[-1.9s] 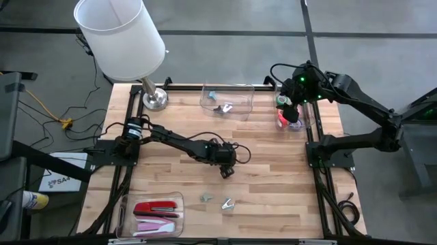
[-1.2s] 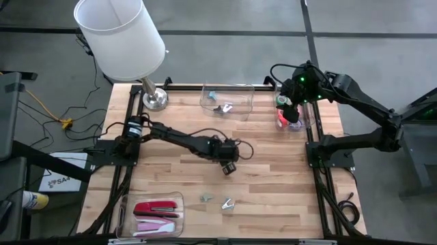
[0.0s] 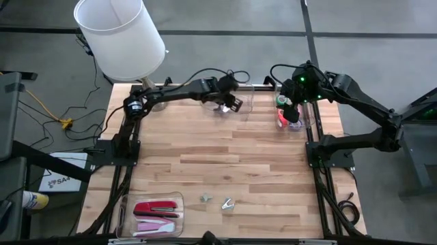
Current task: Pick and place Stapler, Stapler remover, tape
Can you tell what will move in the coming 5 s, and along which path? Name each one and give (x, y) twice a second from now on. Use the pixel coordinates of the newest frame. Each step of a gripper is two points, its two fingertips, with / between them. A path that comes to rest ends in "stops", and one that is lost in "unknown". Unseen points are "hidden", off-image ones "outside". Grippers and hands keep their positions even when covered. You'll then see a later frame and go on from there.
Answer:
robot's left gripper: (228, 97)/(231, 99) (223, 94)/(227, 95) (221, 94)/(225, 95) (221, 98)/(225, 99) (220, 99)/(228, 100) (221, 97)/(229, 98) (220, 93)/(228, 96) (220, 104)/(226, 109) (216, 118)/(222, 124) (208, 140)/(212, 152) (207, 156)/(209, 169)
robot's right gripper: (276, 107)/(280, 95) (275, 106)/(279, 94) (275, 105)/(279, 94) (275, 106)/(279, 94) (276, 107)/(280, 95) (276, 107)/(280, 95) (277, 107)/(280, 96) (277, 107)/(281, 96) (279, 110)/(283, 98) (282, 112)/(285, 101) (284, 118)/(288, 107)

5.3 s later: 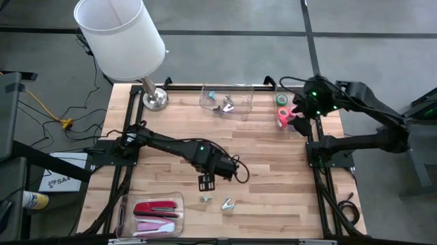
robot's left gripper: (206, 160)/(207, 174) (206, 177)/(207, 190) (210, 183)/(211, 196) (211, 187)/(212, 200) (206, 190)/(206, 203) (205, 189)/(204, 201) (204, 190)/(203, 197) (204, 192)/(203, 197) (203, 187)/(203, 192) (219, 169)/(219, 174) (221, 137)/(222, 142)
robot's right gripper: (287, 123)/(291, 113) (289, 132)/(293, 122) (289, 137)/(292, 126) (290, 141)/(293, 129) (290, 141)/(293, 129) (290, 140)/(293, 128) (290, 139)/(293, 127) (290, 139)/(292, 127) (290, 139)/(292, 127) (290, 138)/(293, 126) (289, 134)/(293, 122)

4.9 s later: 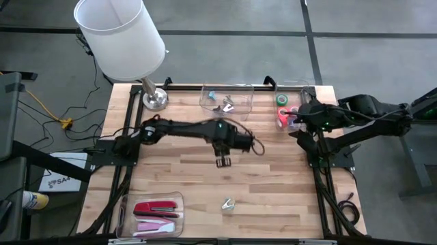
robot's left gripper: (221, 144)/(222, 149) (220, 108)/(222, 113) (219, 90)/(223, 93) (215, 94)/(220, 96) (213, 96)/(219, 98) (210, 96)/(218, 100) (205, 100)/(213, 105) (214, 119)/(221, 127) (215, 150)/(220, 159) (212, 159)/(217, 170) (203, 173)/(208, 183)
robot's right gripper: (289, 135)/(293, 123) (289, 132)/(293, 120) (289, 132)/(293, 120) (289, 130)/(293, 118) (289, 132)/(293, 119) (289, 133)/(293, 120) (290, 133)/(293, 120) (290, 135)/(292, 122) (291, 139)/(293, 127) (294, 142)/(296, 130) (295, 142)/(297, 130)

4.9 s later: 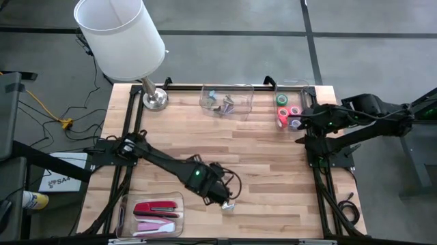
robot's left gripper: (204, 171)/(208, 181) (206, 175)/(211, 185) (217, 176)/(221, 186) (218, 174)/(222, 184) (210, 178)/(215, 187) (207, 192)/(210, 202) (212, 196)/(214, 210) (217, 201)/(219, 216) (222, 198)/(225, 212) (227, 199)/(228, 214) (227, 198)/(228, 214)

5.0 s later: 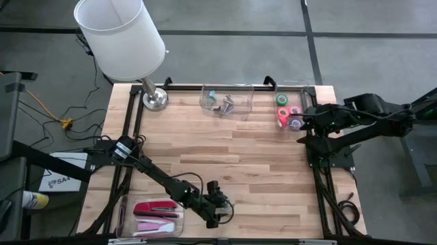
green binder clip with silver handles: (228, 205) (228, 205) (228, 205) (229, 206) hidden hidden hidden hidden hidden (238, 114) (240, 116)
robot's left gripper: (227, 198)/(228, 214) (232, 199)/(232, 214) (230, 199)/(231, 211) (231, 201)/(231, 206) (236, 168)/(238, 172) (237, 123)/(240, 126) (226, 98)/(230, 99) (219, 99)/(222, 98) (219, 102)/(225, 101) (220, 101)/(230, 99) (220, 92)/(231, 93)
robot's right gripper: (297, 141)/(300, 130) (297, 141)/(300, 130) (297, 141)/(300, 130) (297, 141)/(300, 130) (297, 139)/(300, 128) (296, 134)/(300, 122) (296, 128)/(300, 116) (295, 125)/(301, 114) stops

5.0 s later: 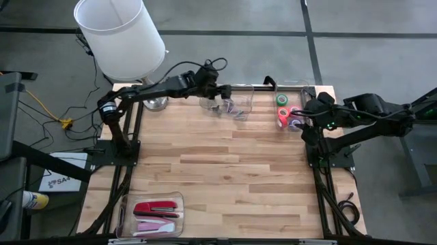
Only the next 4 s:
robot's left gripper: (220, 92)/(231, 93) (220, 87)/(230, 92) (206, 98)/(216, 106) (194, 118)/(198, 126) (183, 122)/(186, 129) (177, 122)/(179, 129) (174, 120)/(175, 127) (173, 123)/(176, 129) (173, 125)/(176, 131)
robot's right gripper: (295, 125)/(301, 113) (295, 122)/(301, 111) (304, 122)/(309, 112) (286, 130)/(287, 121) (280, 134)/(279, 126) (276, 139)/(275, 130) (276, 140)/(274, 131) (274, 136)/(273, 128) (274, 136)/(273, 128)

